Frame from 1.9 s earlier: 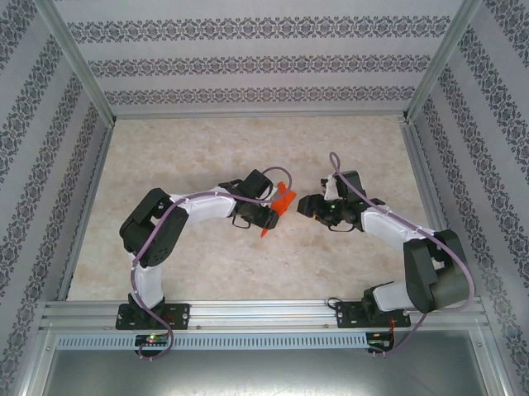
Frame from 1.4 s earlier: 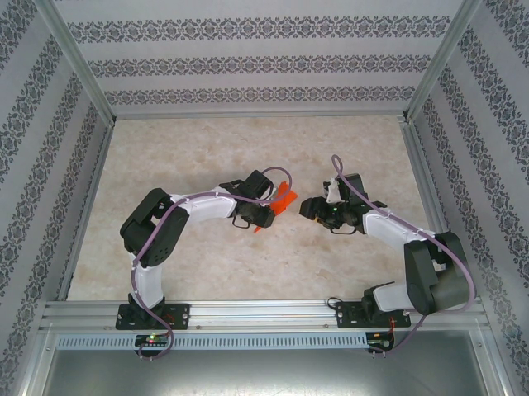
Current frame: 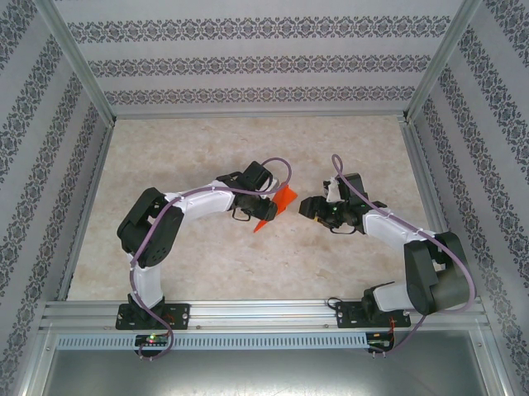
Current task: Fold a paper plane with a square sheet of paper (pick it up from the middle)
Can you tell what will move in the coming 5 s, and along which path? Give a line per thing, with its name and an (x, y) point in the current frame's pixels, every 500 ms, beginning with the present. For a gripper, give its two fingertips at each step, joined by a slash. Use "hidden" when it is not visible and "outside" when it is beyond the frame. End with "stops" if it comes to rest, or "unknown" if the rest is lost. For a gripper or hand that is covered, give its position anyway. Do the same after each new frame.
robot's left gripper: (262, 210)/(272, 214) (264, 206)/(275, 210) (263, 204)/(273, 209) (265, 205)/(269, 207) (269, 210)/(269, 210) (269, 206)/(269, 206) (269, 205)/(270, 205) (266, 204)/(267, 204) stops
robot's right gripper: (299, 210)/(311, 216) (299, 210)/(311, 216) (299, 211)/(311, 217) (299, 211)/(311, 217) (294, 209)/(305, 216) (281, 211)/(291, 218) (274, 208)/(283, 217) (269, 206)/(278, 216) (267, 203)/(273, 213) (266, 203)/(271, 210) (266, 205)/(270, 210)

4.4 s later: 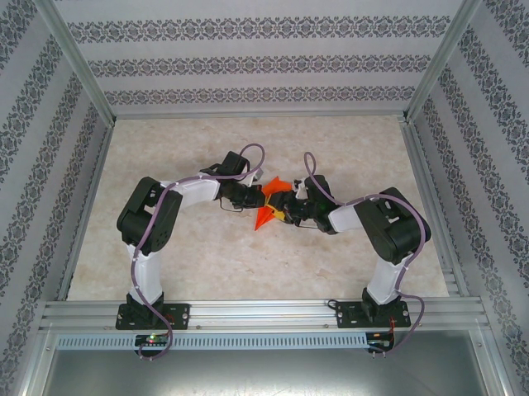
orange paper plane: (271, 200) (270, 200) (271, 198) (272, 196) (273, 196) (274, 195) (274, 195) (276, 195) (283, 201) (277, 218) (271, 222)
robot's left gripper: (265, 205)/(265, 205) (264, 206)/(265, 206) (266, 202)/(266, 202) (266, 201)/(267, 201) (267, 201)/(268, 201) (268, 202)/(268, 201) (269, 200)/(270, 199) (269, 200)/(270, 199) (262, 200)/(269, 197) (246, 215)/(256, 212) (241, 217)/(251, 214)
robot's right gripper: (266, 203)/(271, 211) (266, 205)/(270, 210) (267, 205)/(271, 210) (267, 209)/(271, 214) (263, 209)/(269, 214) (267, 211)/(271, 214) (268, 208)/(271, 210) (270, 209)/(270, 209) (288, 218)/(288, 218) (285, 236)/(286, 236) (278, 236)/(279, 236)

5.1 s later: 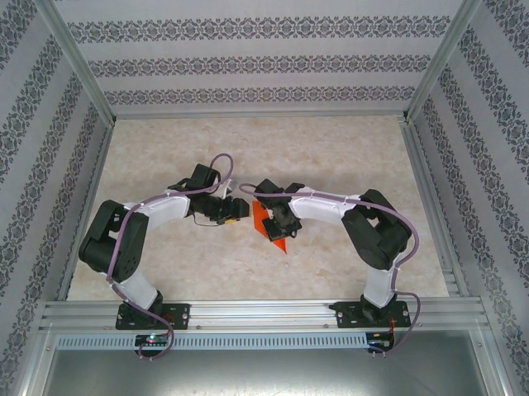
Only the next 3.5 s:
robot's left gripper: (240, 219)/(250, 215) (239, 220)/(249, 217) (233, 219)/(245, 216) (217, 194)/(238, 196) (169, 185)/(197, 185) (158, 187)/(186, 187) (159, 191)/(187, 191) (159, 187)/(186, 187)
robot's right gripper: (278, 236)/(278, 236) (278, 236)/(278, 236) (272, 237)/(278, 234) (275, 215)/(288, 211) (314, 190)/(336, 187) (348, 182)/(375, 184) (348, 176)/(375, 179) (342, 180)/(369, 181)

